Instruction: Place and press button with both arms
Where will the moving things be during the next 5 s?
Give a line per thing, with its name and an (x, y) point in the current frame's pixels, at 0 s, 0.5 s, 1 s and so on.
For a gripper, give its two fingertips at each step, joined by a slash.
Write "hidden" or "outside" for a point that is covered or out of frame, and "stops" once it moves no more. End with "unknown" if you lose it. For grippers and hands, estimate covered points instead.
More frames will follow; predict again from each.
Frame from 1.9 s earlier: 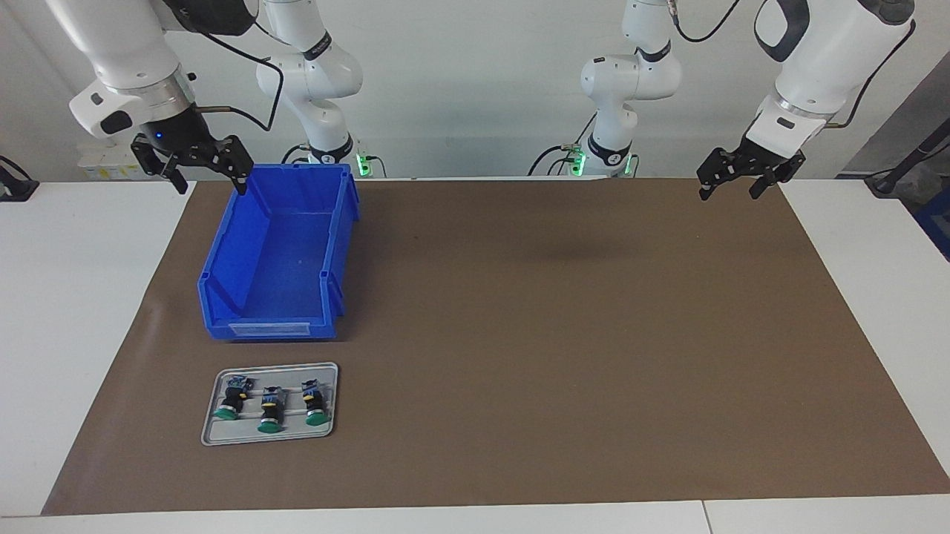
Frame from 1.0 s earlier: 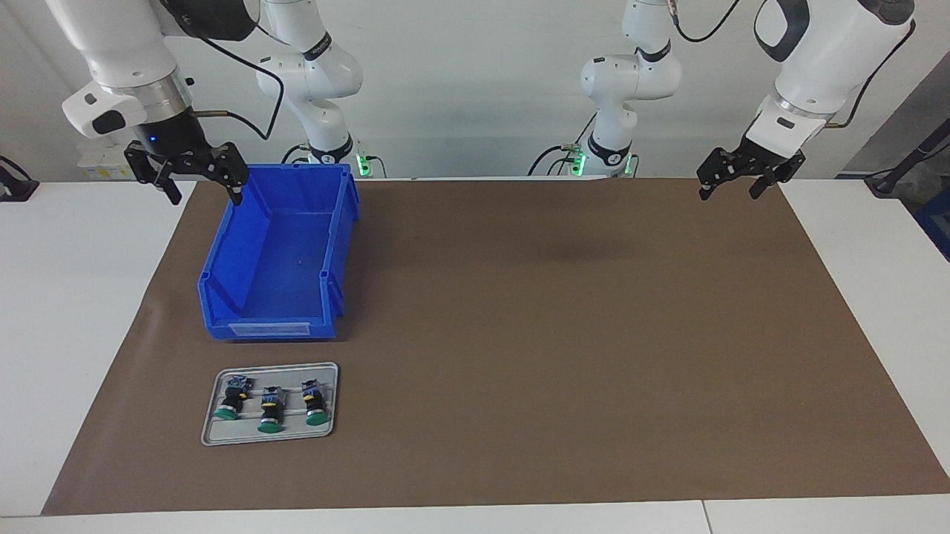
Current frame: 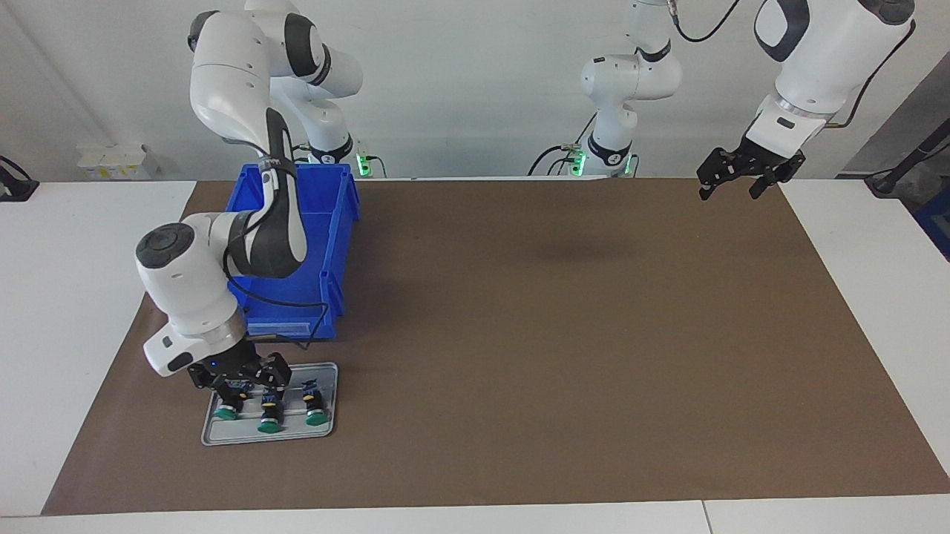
green-capped push button: (272, 409) (267, 411) (263, 412) (259, 414) (336, 378) (412, 342) (489, 307) (505, 309) stops
robot's left gripper: (707, 195)/(754, 193) (707, 195)/(754, 193) (707, 195)/(754, 193) (707, 195)/(754, 193) (707, 195)/(754, 193) (707, 195)/(754, 193) (707, 195)/(754, 193) (704, 195)/(751, 193) (689, 195)/(737, 195) (642, 209)/(692, 216) (561, 256)/(605, 275)
robot's right gripper: (229, 397)/(278, 396) (249, 407)/(295, 400) (263, 408)/(286, 403) (257, 406)/(273, 407) (296, 361)/(307, 371) (425, 320)/(429, 334) (495, 304)/(497, 316) (515, 306)/(517, 317) (511, 299)/(518, 322) (452, 278)/(470, 308) (339, 269)/(366, 297)

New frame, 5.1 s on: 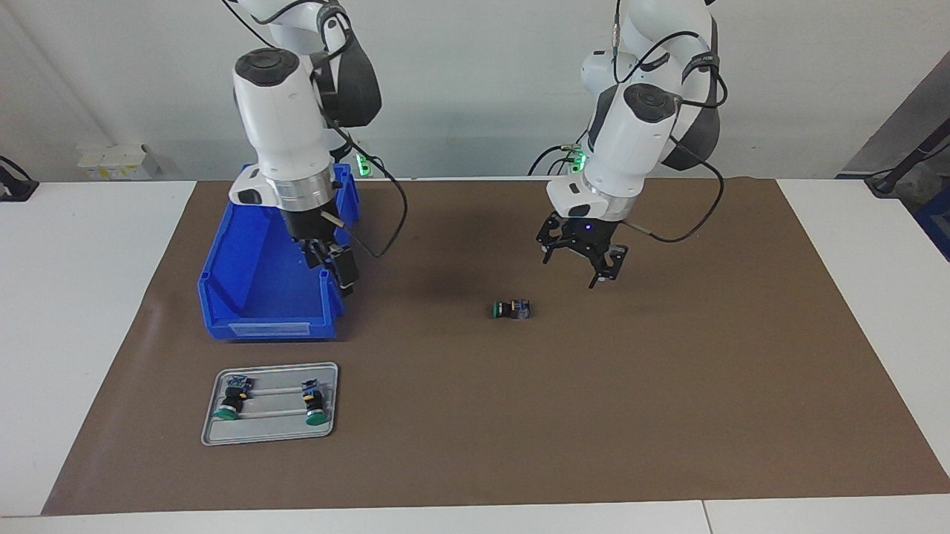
robot's left gripper: (551, 262)/(593, 283) (518, 266)/(547, 296) (503, 291)/(519, 323) (495, 289)/(507, 321) (485, 284)/(495, 316) (485, 285)/(495, 317) (486, 286)/(496, 318) (486, 287)/(496, 318) (486, 287)/(496, 319) (485, 289)/(495, 318) (487, 301)/(492, 316)
robot's right gripper: (318, 267)/(348, 294) (231, 252)/(272, 271) (187, 199)/(235, 212) (158, 193)/(206, 202) (174, 189)/(224, 198) (190, 189)/(242, 198) (194, 190)/(245, 199) (195, 191)/(247, 199) stops

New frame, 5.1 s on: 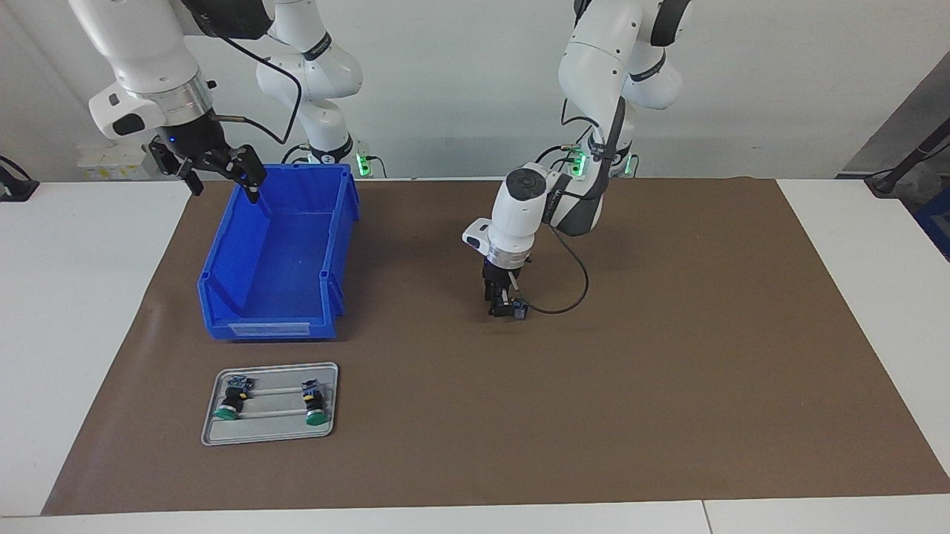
robot's left gripper: (487, 302)/(492, 315) (488, 303)/(492, 316) (491, 309)/(493, 316) (492, 308)/(496, 320) (492, 299)/(497, 318) (495, 296)/(498, 315) (506, 298)/(506, 318) (509, 299)/(506, 320) stops

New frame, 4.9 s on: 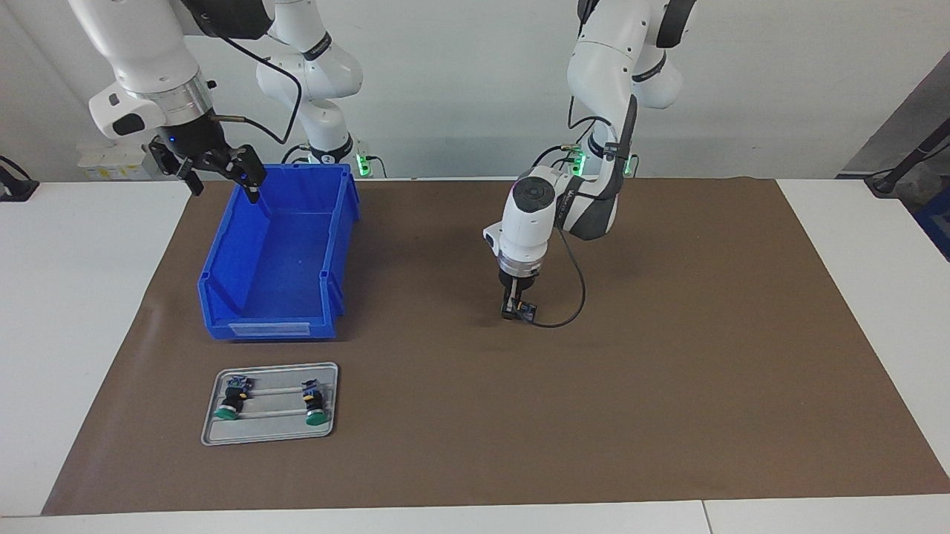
green-capped push button: (518, 310) (517, 310) (523, 319) (527, 325) (526, 306) (524, 292) stops
robot's left gripper: (510, 304)/(507, 318) (510, 307)/(508, 318) (514, 317)/(516, 330) (517, 323)/(522, 337) (516, 303)/(522, 317) (516, 289)/(521, 303) (516, 288)/(521, 301) (516, 285)/(521, 298) stops

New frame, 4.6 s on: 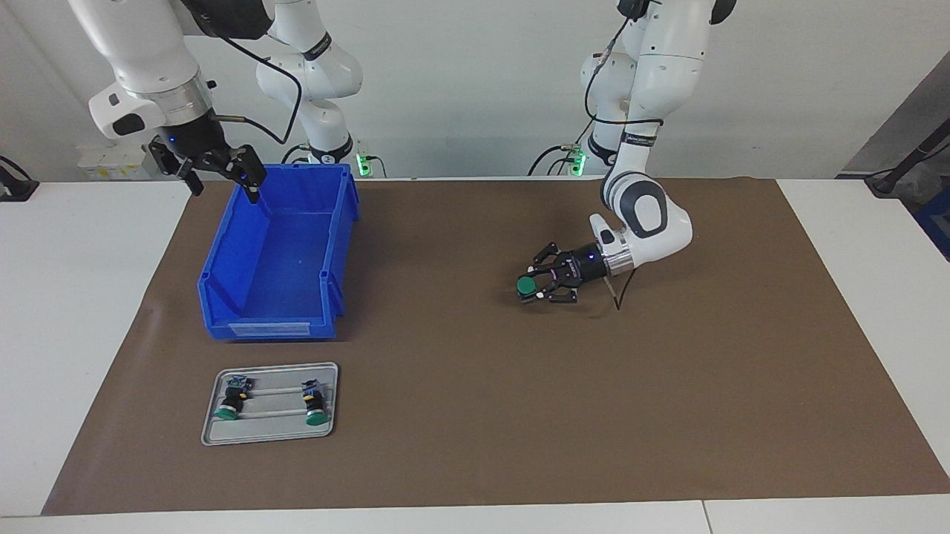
robot's left gripper: (521, 282)/(527, 298) (519, 279)/(526, 298) (518, 276)/(528, 301) (523, 267)/(536, 294) (513, 263)/(531, 290) (513, 264)/(532, 285) (508, 265)/(529, 280) (515, 259)/(548, 273) (526, 257)/(542, 262) (532, 256)/(532, 256) (524, 265)/(524, 265)

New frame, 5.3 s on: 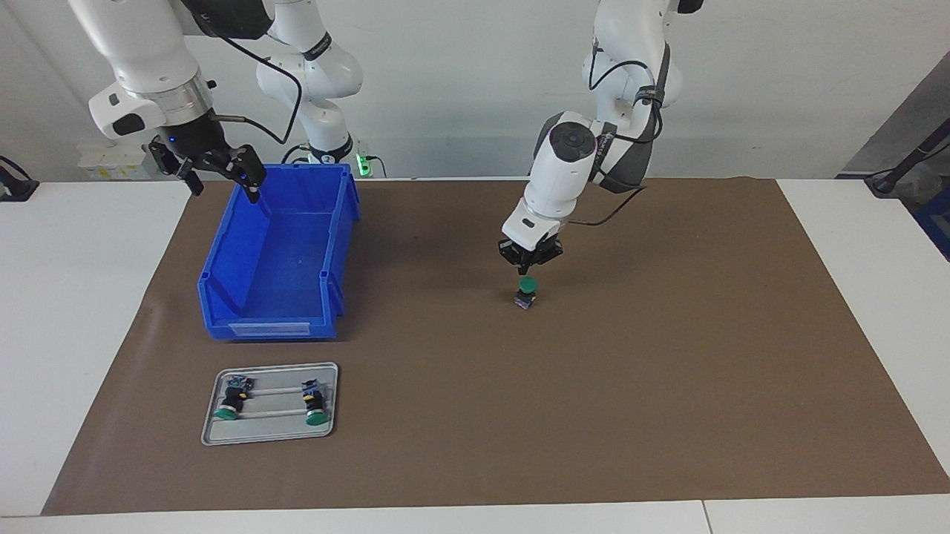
robot's left gripper: (521, 272)/(521, 272) (519, 280)/(520, 280) (518, 280)/(519, 280) (558, 269)/(558, 269) (657, 248)/(658, 248) (687, 218)/(710, 216) (685, 213)/(735, 209) (683, 208)/(734, 207) (698, 208)/(749, 205) stops
robot's right gripper: (201, 192)/(253, 199) (201, 192)/(253, 199) (201, 192)/(253, 199) (201, 192)/(253, 199) (201, 192)/(253, 199) (201, 192)/(253, 199) (198, 192)/(251, 198) (313, 204)/(364, 207) (457, 265)/(498, 277) (511, 286)/(548, 300) (508, 291)/(544, 305)

